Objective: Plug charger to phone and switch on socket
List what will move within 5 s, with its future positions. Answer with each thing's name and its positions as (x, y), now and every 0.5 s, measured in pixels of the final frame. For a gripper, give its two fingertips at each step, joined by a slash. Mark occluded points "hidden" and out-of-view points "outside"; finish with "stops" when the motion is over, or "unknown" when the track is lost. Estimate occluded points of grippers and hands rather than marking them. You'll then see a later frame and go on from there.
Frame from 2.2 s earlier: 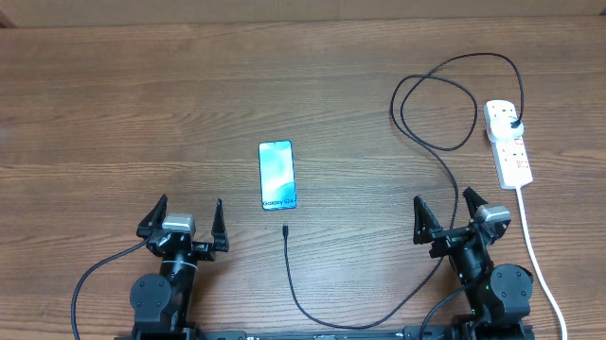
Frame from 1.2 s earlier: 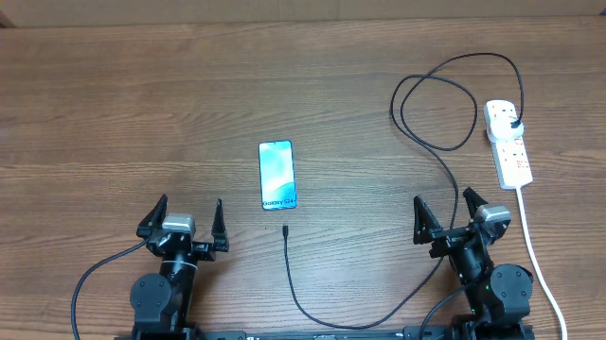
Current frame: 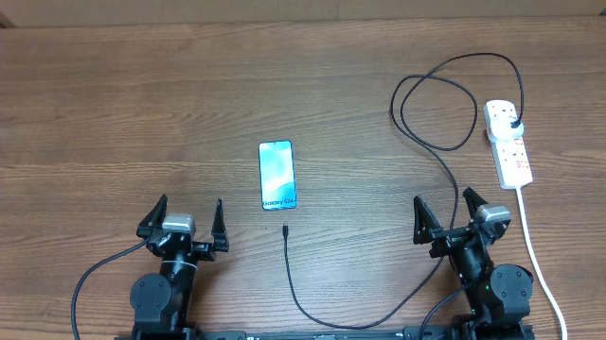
robot's left gripper: (167, 197)/(218, 201) (167, 197)/(218, 201) (167, 197)/(218, 201) (167, 197)/(218, 201) (167, 197)/(218, 201) (167, 197)/(218, 201) (167, 197)/(218, 201) (169, 196)/(220, 201) (154, 203)/(212, 210) (160, 167)/(217, 167) (207, 146)/(228, 141)

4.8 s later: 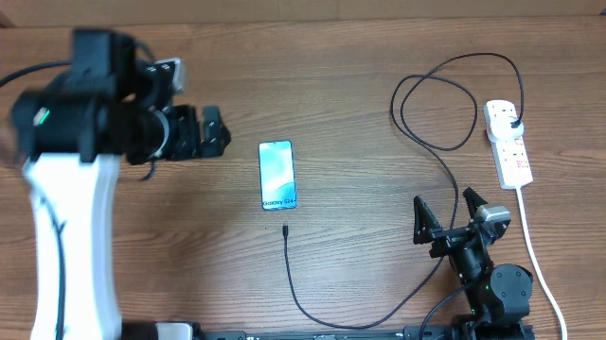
robot's left gripper: (178, 145)/(230, 137) (237, 138)/(238, 138) (249, 159)/(278, 155) (254, 156)/(284, 152) (256, 156)/(298, 151) (254, 173)/(295, 167) (254, 176)/(295, 170) stops

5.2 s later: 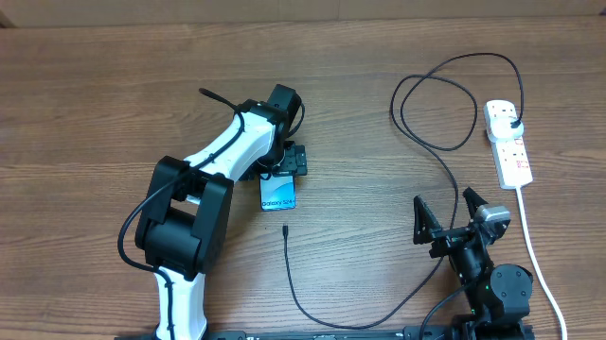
blue-screen smartphone: (276, 176) (276, 176) (276, 176) (276, 176) (275, 176) (275, 176) (275, 177) (276, 181) (278, 185) stops
robot's left gripper: (254, 178)/(295, 174) (254, 178)/(295, 174) (255, 178)/(294, 175) (254, 178)/(295, 175) (255, 178)/(294, 175) (258, 178)/(291, 175) (259, 178)/(290, 175) (262, 178)/(292, 174) (265, 186)/(296, 182) stops

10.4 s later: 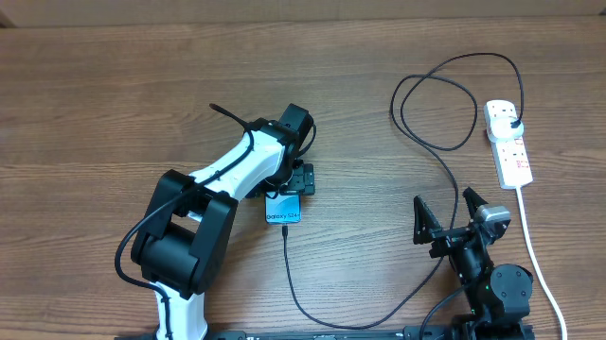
blue-screen smartphone: (282, 189) (282, 189) (282, 189) (282, 189) (282, 189) (282, 189) (282, 189) (278, 190) (271, 181) (275, 181) (280, 182)
robot's left gripper: (260, 193)/(302, 191) (260, 193)/(302, 191) (261, 193)/(301, 191) (262, 192)/(300, 189) (264, 191)/(299, 189) (264, 191)/(300, 189) (266, 191)/(298, 189) (260, 197)/(291, 194) (256, 182)/(289, 179) (260, 186)/(293, 184) (264, 188)/(297, 184)

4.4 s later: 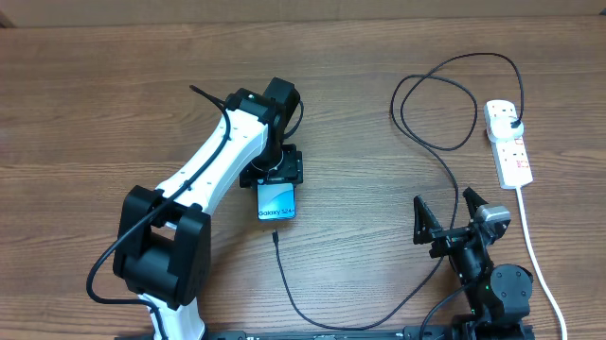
blue-screen smartphone: (275, 180) (278, 182) (285, 182) (302, 175) (307, 170) stops
robot's left gripper: (260, 186)/(293, 183) (264, 188)/(297, 185) (270, 186)/(301, 180) (295, 181)/(319, 171) (299, 176)/(317, 164) stops
robot's right gripper: (418, 199)/(464, 191) (418, 199)/(464, 191) (418, 199)/(464, 191) (418, 199)/(464, 191) (418, 199)/(464, 191) (410, 203)/(454, 190) (412, 203)/(453, 188) (415, 171)/(458, 167) (393, 168)/(428, 165) (382, 162)/(412, 173) (375, 167)/(404, 181)

